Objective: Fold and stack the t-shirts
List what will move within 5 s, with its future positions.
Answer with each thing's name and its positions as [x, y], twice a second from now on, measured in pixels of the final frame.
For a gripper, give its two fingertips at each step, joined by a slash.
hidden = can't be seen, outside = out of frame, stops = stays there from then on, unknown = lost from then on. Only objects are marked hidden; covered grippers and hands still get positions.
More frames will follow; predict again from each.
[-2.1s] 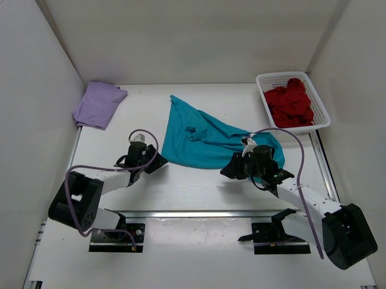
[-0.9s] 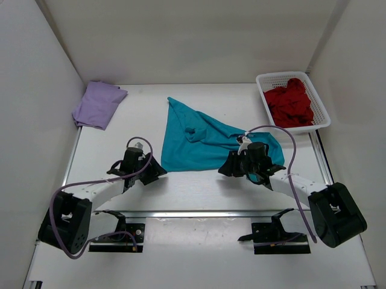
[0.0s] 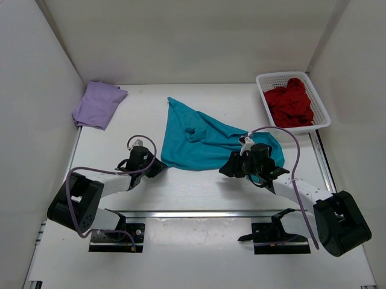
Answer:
teal t-shirt: [213, 144] [212, 143] [211, 147] [211, 148] [207, 146] [207, 146] [208, 147] [208, 147] [211, 143] [214, 132] [199, 121]
robot's left gripper: [163, 168]/[166, 165] [160, 164]/[160, 164] [155, 160]/[155, 160] [160, 154]/[160, 154] [161, 153]/[161, 153] [159, 161]/[159, 161] [163, 159]/[163, 159] [164, 161]/[164, 161] [163, 156]/[163, 156] [118, 92]/[118, 92] [123, 87]/[123, 87]
robot's right gripper: [220, 170]/[223, 170] [226, 170]/[230, 169] [252, 184]/[255, 185] [280, 175]/[282, 176] [263, 173]/[263, 173] [253, 162]/[257, 164] [262, 175]/[267, 177] [263, 171]/[265, 172] [263, 168]/[263, 168] [296, 102]/[296, 102] [258, 71]/[258, 71]

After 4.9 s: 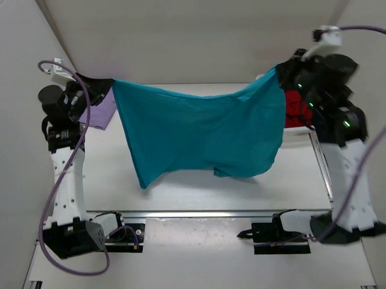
teal t-shirt: [200, 130] [196, 90] [192, 53] [191, 114] [190, 139] [190, 134] [190, 129] stops
robot's left gripper: [112, 80]/[112, 80] [130, 75]/[130, 75] [97, 40]/[97, 40] [121, 129]/[121, 129] [125, 164]/[125, 164] [126, 148]/[126, 148] [124, 140]/[124, 140] [123, 137]/[126, 132] [166, 150]/[168, 148] [176, 150]/[177, 149] [168, 155]/[170, 154]
robot's right gripper: [276, 66]/[276, 66] [247, 56]/[247, 56] [283, 20]/[283, 20] [250, 153]/[250, 153] [246, 178]/[246, 178] [247, 144]/[247, 144] [241, 121]/[241, 121] [235, 113]/[240, 113] [244, 139]/[246, 140] [243, 142]/[247, 143] [245, 142]/[245, 142]

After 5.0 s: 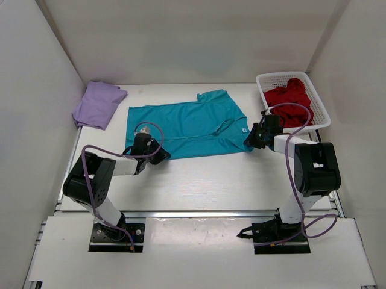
teal t-shirt: [190, 129] [189, 128] [189, 129] [188, 129] [188, 132] [192, 138] [193, 141] [193, 141] [192, 141] [192, 152] [192, 152]
robot's left gripper: [168, 155]/[170, 154] [168, 157]/[169, 156] [167, 156]/[168, 155] [176, 156]/[177, 155] [167, 162]/[168, 161] [166, 164]/[168, 163] [162, 161]/[164, 159] [158, 161]/[160, 159] [162, 168]/[164, 167] [156, 173]/[159, 172] [162, 160]/[164, 158]
robot's right gripper: [245, 142]/[245, 142] [246, 133]/[246, 133] [251, 132]/[255, 132] [244, 144]/[244, 144] [250, 153]/[250, 153] [236, 144]/[236, 144] [216, 149]/[216, 149] [212, 134]/[212, 134] [224, 160]/[224, 160] [225, 160]/[228, 160] [228, 113]/[232, 113]

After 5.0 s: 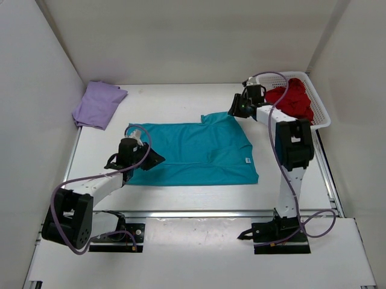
robot's left gripper: [162, 160]/[164, 158] [162, 165]/[165, 164] [159, 160]/[161, 158] [157, 145]/[159, 143] [158, 147]/[160, 145] [160, 146]/[162, 144] [161, 151]/[163, 149] stops
robot's right gripper: [228, 113]/[232, 113] [224, 111]/[225, 112] [222, 116]/[223, 116] [234, 126]/[236, 126] [226, 112]/[231, 113] [222, 116]/[222, 116] [219, 137]/[220, 137] [223, 135]/[225, 134] [223, 142]/[225, 143] [221, 142]/[224, 144] [224, 137]/[226, 139]

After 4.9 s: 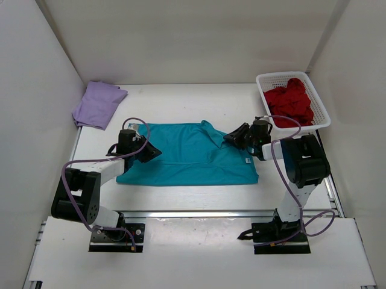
teal t-shirt: [188, 156] [188, 156] [188, 156] [189, 154] [191, 151] [191, 151] [191, 151] [189, 153] [189, 157] [190, 163] [191, 164]
robot's left gripper: [159, 154]/[161, 152] [159, 154]/[161, 153] [159, 154]/[161, 152] [147, 127]/[150, 125] [127, 126]/[131, 121] [132, 122]/[136, 117] [134, 119]/[135, 118] [129, 122]/[129, 122] [124, 130]/[124, 130] [127, 149]/[128, 148] [127, 142]/[131, 136]
robot's right gripper: [224, 137]/[226, 139] [222, 137]/[224, 140] [222, 140]/[222, 140] [223, 119]/[223, 119] [230, 103]/[230, 103] [230, 107]/[230, 107] [230, 110]/[230, 110] [237, 122]/[237, 122] [242, 135]/[242, 135] [247, 157]/[247, 157] [244, 169]/[248, 169]

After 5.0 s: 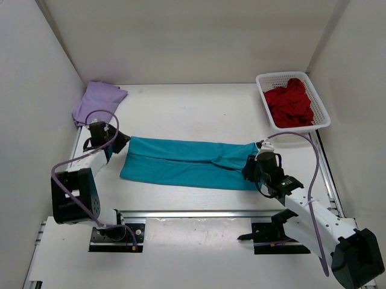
robot's left gripper: [125, 144]/[130, 137] [162, 149]/[167, 146] [165, 157]/[169, 154] [178, 154]/[183, 151] [207, 168]/[215, 165] [218, 166]/[218, 165] [218, 164]/[219, 164] [211, 170]/[211, 169] [202, 176]/[206, 173] [196, 154]/[200, 152] [170, 152]/[173, 148]
robot's right gripper: [243, 170]/[248, 170] [224, 152]/[228, 151] [216, 160]/[216, 160] [220, 160]/[223, 160] [245, 163]/[248, 164] [242, 165]/[248, 167] [240, 168]/[240, 168] [239, 174]/[239, 174] [244, 175]/[246, 175] [250, 155]/[253, 156] [253, 154]/[253, 154]

